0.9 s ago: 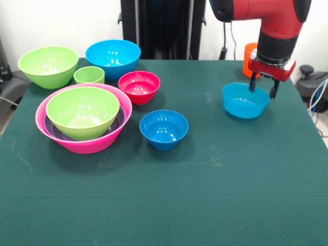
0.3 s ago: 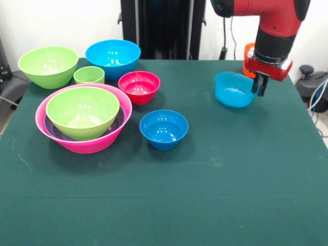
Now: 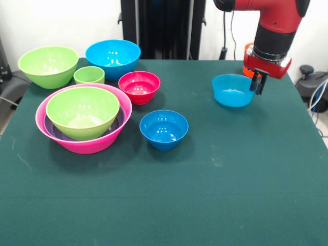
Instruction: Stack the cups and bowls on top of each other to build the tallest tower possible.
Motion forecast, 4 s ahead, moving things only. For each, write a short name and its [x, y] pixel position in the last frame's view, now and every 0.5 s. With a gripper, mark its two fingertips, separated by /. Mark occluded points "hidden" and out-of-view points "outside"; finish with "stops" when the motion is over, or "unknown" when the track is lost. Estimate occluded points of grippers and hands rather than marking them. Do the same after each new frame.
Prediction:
translucent light blue bowl: [234, 90] [233, 85] [240, 64] [250, 39] [250, 10] hidden hidden hidden hidden
gripper: [257, 94]/[257, 94] [254, 88]/[254, 88] [263, 65]/[263, 65] [278, 33]/[278, 33] [277, 5]/[277, 5] outside outside outside outside

